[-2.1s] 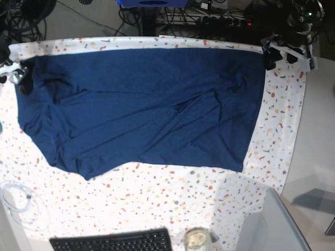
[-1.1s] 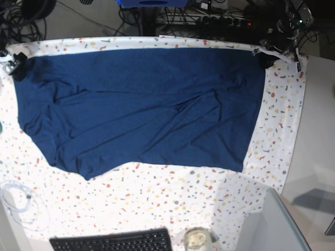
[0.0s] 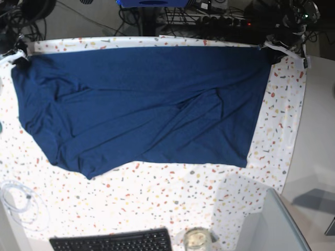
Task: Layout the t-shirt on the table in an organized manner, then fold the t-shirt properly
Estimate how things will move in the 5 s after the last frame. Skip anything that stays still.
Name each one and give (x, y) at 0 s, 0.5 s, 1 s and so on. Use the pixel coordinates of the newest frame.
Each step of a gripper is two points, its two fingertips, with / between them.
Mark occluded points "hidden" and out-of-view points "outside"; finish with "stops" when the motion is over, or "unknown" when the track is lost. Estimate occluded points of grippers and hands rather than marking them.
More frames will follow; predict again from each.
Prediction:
robot's left gripper: (272, 62)/(271, 63) (271, 61)/(271, 61) (282, 59)/(262, 64) (315, 81)/(293, 89) (318, 75)/(297, 82) (317, 76)/(296, 83) (297, 96)/(274, 100) (267, 143)/(245, 149) (253, 141)/(242, 143) (249, 135)/(249, 135) (253, 129)/(252, 129)
robot's right gripper: (24, 69)/(24, 68) (24, 65)/(23, 65) (24, 68)/(11, 58) (18, 130)/(2, 124) (59, 174)/(41, 168) (62, 161)/(43, 156) (56, 159)/(56, 159) (67, 163)/(66, 163) (64, 163)/(63, 163) stops

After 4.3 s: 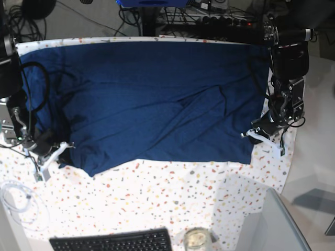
robot's left gripper: (251, 139)/(251, 139) (253, 133)/(253, 133) (257, 125)/(247, 127) (273, 144)/(253, 152) (260, 147)/(240, 154) (251, 154)/(250, 155) (254, 178)/(253, 178) (251, 171)/(250, 171) stops
robot's right gripper: (64, 163)/(63, 163) (64, 163)/(63, 163) (64, 163)/(63, 163) (64, 164)/(64, 164) (64, 164)/(64, 164) (64, 165)/(63, 165) (60, 172)/(59, 172) (63, 157)/(63, 157) (53, 178)/(36, 173) (63, 167)/(46, 162) (54, 165)/(54, 165)

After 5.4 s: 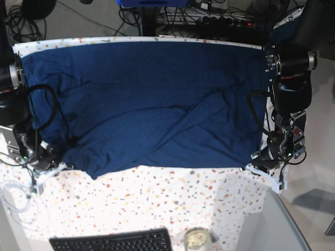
navy blue t-shirt: (145, 105) (144, 107) (144, 107) (144, 107) (145, 107) (145, 107) (145, 102) (145, 97) (146, 91) (146, 89) (146, 88)
robot's left gripper: (253, 172)/(252, 172) (254, 184)/(253, 184) (253, 175)/(252, 175) (253, 172)/(252, 172) (254, 172)/(253, 173) (255, 172)/(254, 173) (266, 167)/(265, 168) (267, 145)/(266, 145) (273, 132)/(272, 132) (271, 123)/(270, 124) (272, 116)/(271, 116)
robot's right gripper: (55, 175)/(55, 175) (50, 177)/(49, 177) (52, 169)/(52, 169) (59, 179)/(43, 174) (66, 164)/(50, 161) (57, 173)/(56, 173) (45, 164)/(45, 164) (44, 144)/(44, 144) (38, 124)/(37, 124) (38, 114)/(38, 114) (40, 111)/(40, 111)

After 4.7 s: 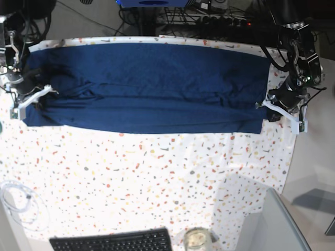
robot's left gripper: (270, 119)/(270, 119) (272, 114)/(271, 114) (268, 99)/(267, 99) (268, 99)/(267, 99) (277, 98)/(260, 100) (254, 115)/(254, 115) (259, 99)/(259, 99) (285, 108)/(285, 108) (287, 93)/(269, 98) (265, 99)/(252, 103) (253, 100)/(249, 101)
robot's right gripper: (41, 110)/(40, 110) (38, 111)/(38, 111) (39, 108)/(38, 108) (40, 107)/(39, 107) (34, 118)/(19, 113) (36, 124)/(35, 124) (23, 113)/(23, 113) (12, 123)/(12, 123) (21, 119)/(21, 119) stops

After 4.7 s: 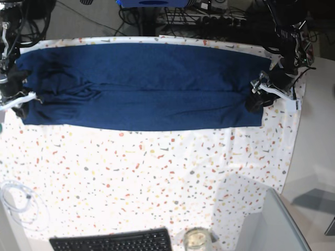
navy blue t-shirt: (144, 87) (146, 87) (142, 86) (121, 86) (117, 86) (114, 86) stops
robot's left gripper: (259, 103)/(246, 107) (253, 99)/(252, 99) (241, 102)/(239, 102) (165, 98)/(163, 97) (139, 112)/(137, 111) (128, 106)/(125, 105) (127, 107)/(124, 106) (126, 107)/(124, 106) (103, 103)/(87, 90) (160, 113)/(160, 113) (149, 87)/(148, 87)

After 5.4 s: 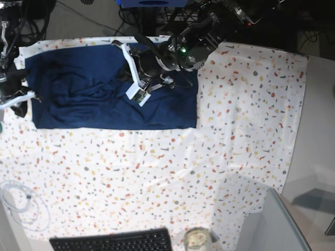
robot's left gripper: (121, 77)/(120, 77) (159, 96)/(159, 96) (130, 69)/(129, 69) (133, 82)/(133, 82) (243, 102)/(243, 102) (297, 72)/(297, 72) (297, 69)/(297, 69) stops
robot's right gripper: (20, 118)/(20, 118) (20, 117)/(20, 117) (21, 118)/(21, 118) (20, 117)/(20, 117) (113, 89)/(113, 89) (140, 82)/(121, 84) (141, 77)/(122, 79) (136, 69)/(135, 69) (126, 63)/(125, 64) (113, 60)/(103, 60) (132, 98)/(115, 104)

